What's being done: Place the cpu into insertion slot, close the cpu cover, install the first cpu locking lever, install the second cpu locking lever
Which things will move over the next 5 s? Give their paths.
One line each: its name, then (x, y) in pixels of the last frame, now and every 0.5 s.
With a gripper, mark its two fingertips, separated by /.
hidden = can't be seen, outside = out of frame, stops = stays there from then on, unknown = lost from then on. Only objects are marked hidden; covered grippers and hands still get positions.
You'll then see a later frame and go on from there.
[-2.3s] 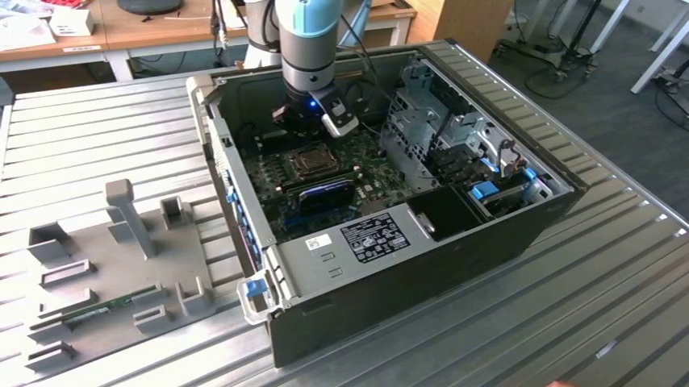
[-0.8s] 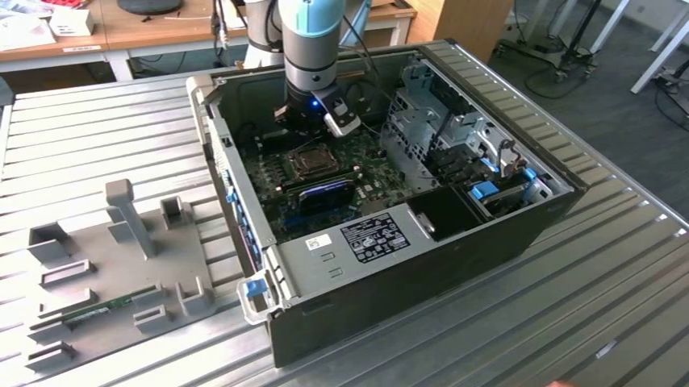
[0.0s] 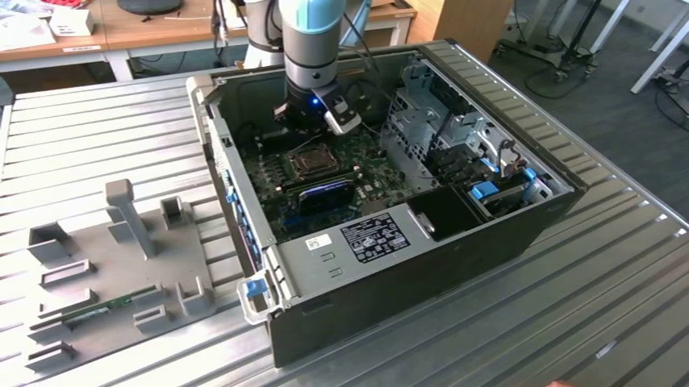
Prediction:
gripper: (311, 137)/(311, 137) (311, 132)/(311, 132) (311, 127)/(311, 127) (312, 125)/(311, 125) (311, 124)/(310, 124) (310, 123)/(310, 123) (310, 122)/(310, 122) (308, 122)/(308, 122) stops

